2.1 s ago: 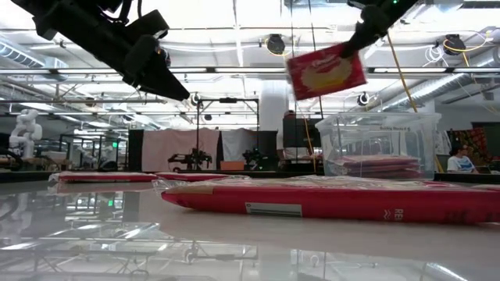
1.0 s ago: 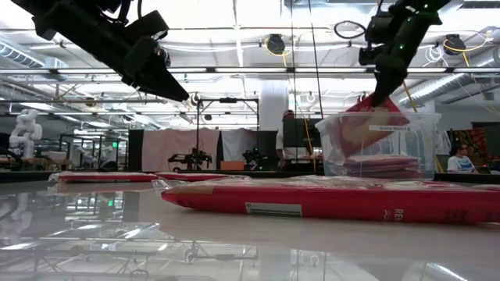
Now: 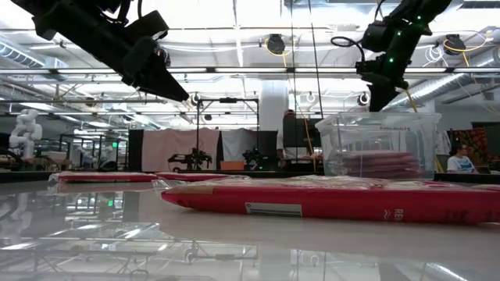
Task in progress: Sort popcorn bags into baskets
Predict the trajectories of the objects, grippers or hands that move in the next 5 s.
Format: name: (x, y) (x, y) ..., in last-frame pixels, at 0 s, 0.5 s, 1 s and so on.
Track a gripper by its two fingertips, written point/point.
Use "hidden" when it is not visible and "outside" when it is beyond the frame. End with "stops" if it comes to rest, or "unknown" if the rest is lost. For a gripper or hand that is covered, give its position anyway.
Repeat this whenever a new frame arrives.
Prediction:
red popcorn bag: (192, 177) (192, 177) (192, 177) (193, 177) (196, 177) (207, 173) (227, 162) (249, 144) (259, 129) (234, 129) (213, 136)
robot's left gripper: (184, 99)/(188, 98) (175, 115)/(179, 118) (169, 151)/(174, 158) (157, 165)/(163, 172) (165, 173)/(165, 184) (170, 179)/(170, 182) (198, 143)/(198, 144) (218, 106)/(218, 106) (225, 85)/(225, 86) stops
robot's right gripper: (370, 111)/(373, 111) (324, 67)/(326, 72) (306, 78)/(306, 83) (286, 108)/(285, 111) (268, 115)/(268, 119) (261, 104)/(262, 107) (245, 100)/(249, 104) (257, 70)/(260, 75) (256, 58)/(256, 69) (248, 94)/(244, 105) (247, 90)/(247, 90)

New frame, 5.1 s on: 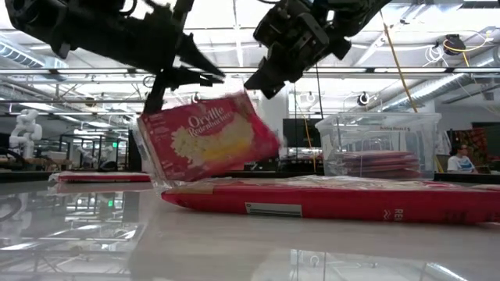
red popcorn bag: (209, 138) (210, 162) (211, 180) (211, 180) (215, 180) (214, 176) (235, 142) (242, 132) (246, 128) (250, 124) (229, 127)
robot's left gripper: (225, 76)/(224, 81) (202, 67)/(207, 80) (203, 136)/(202, 139) (185, 168)/(182, 170) (190, 188)/(187, 190) (191, 156)/(188, 158) (185, 99)/(185, 99) (200, 107)/(201, 105) (220, 146)/(224, 149) (224, 138)/(224, 138) (194, 136)/(193, 136)
robot's right gripper: (247, 84)/(247, 84) (259, 95)/(259, 95) (252, 129)/(252, 130) (246, 159)/(252, 166) (245, 180)/(253, 188) (237, 168)/(237, 169) (249, 109)/(249, 109) (264, 93)/(264, 93) (272, 93)/(272, 93) (273, 95)/(273, 95) (268, 100)/(275, 105)

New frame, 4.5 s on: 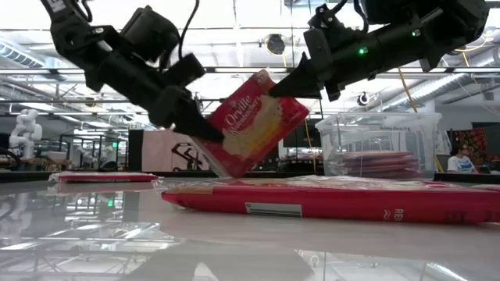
red popcorn bag: (250, 124) (229, 127) (222, 128) (223, 128) (231, 121) (267, 90) (303, 59) (327, 63) (342, 89) (358, 116) (361, 131)
robot's left gripper: (224, 138)/(224, 138) (194, 136)/(193, 136) (187, 137)/(186, 138) (185, 137)/(185, 137) (194, 124)/(192, 124) (192, 83)/(192, 79) (188, 96)/(187, 92) (208, 92)/(207, 88) (221, 105)/(222, 103) stops
robot's right gripper: (273, 95)/(273, 95) (268, 100)/(275, 105) (248, 90)/(252, 96) (228, 125)/(229, 126) (241, 119)/(242, 119) (272, 83)/(272, 83) (305, 49)/(305, 50) (347, 41)/(348, 42) (364, 72)/(364, 72) (359, 108)/(359, 108) (363, 119)/(367, 120)

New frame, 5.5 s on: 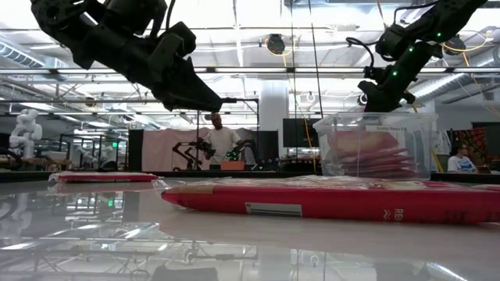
red popcorn bag: (364, 143) (373, 149) stops
red popcorn bag: (106, 177) (106, 177) (106, 177) (115, 177) (136, 178) (149, 178) stops
robot's left gripper: (220, 108)/(222, 104) (219, 109)/(220, 105) (193, 138)/(198, 138) (140, 164)/(147, 169) (148, 176)/(156, 179) (175, 140)/(179, 138) (132, 144)/(139, 145) (119, 179)/(125, 179) (115, 184)/(121, 184) stops
robot's right gripper: (363, 116)/(371, 116) (339, 88)/(345, 92) (328, 84)/(330, 92) (315, 112)/(316, 121) (283, 115)/(286, 123) (275, 109)/(281, 120) (217, 127)/(228, 138) (186, 161)/(204, 178) (204, 158)/(223, 171) (187, 151)/(201, 166) (199, 163)/(211, 173)

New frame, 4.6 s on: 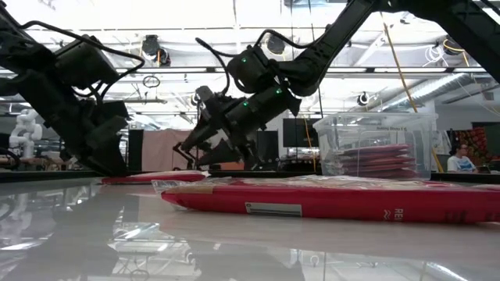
red popcorn bag: (153, 178) (154, 178) (159, 176) (160, 163) (190, 142) (213, 130) (220, 129) stops
robot's left gripper: (117, 184)/(124, 183) (118, 183)/(124, 183) (129, 177)/(135, 175) (140, 164)/(144, 160) (158, 103)/(160, 99) (157, 123)/(156, 115) (164, 128)/(159, 118) (176, 134)/(174, 128) (188, 133)/(188, 133) (185, 127)/(185, 127) (189, 118)/(188, 119)
robot's right gripper: (185, 149)/(198, 163) (202, 168)/(216, 178) (190, 168)/(203, 180) (194, 164)/(194, 164) (217, 117)/(217, 117) (245, 92)/(245, 92) (247, 94)/(247, 94) (247, 94)/(247, 94) (248, 98)/(248, 98) (259, 81)/(265, 89) (233, 67)/(242, 77)

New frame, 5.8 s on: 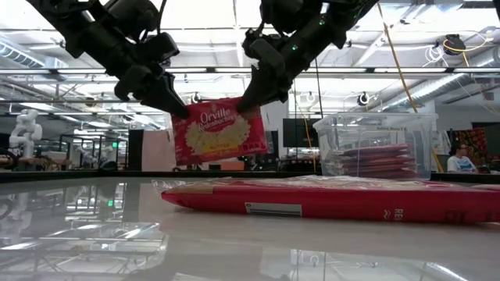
red popcorn bag: (219, 130) (265, 109) (315, 80) (352, 88) (359, 108) (362, 119) (369, 136) (373, 144) stops
robot's left gripper: (189, 115)/(188, 115) (189, 112)/(192, 113) (198, 102)/(200, 98) (215, 105)/(215, 99) (217, 108)/(217, 104) (217, 108)/(217, 104) (216, 109)/(216, 105) (213, 114)/(213, 111) (209, 109)/(206, 105) (198, 102)/(195, 98) (183, 159)/(174, 160)
robot's right gripper: (240, 110)/(241, 110) (281, 92)/(282, 93) (330, 48)/(330, 48) (360, 68)/(361, 68) (365, 86)/(365, 86) (366, 99)/(367, 100) (370, 108)/(374, 107) (335, 92)/(340, 95) (320, 69)/(324, 76) (320, 94)/(320, 102) (335, 83)/(331, 99)

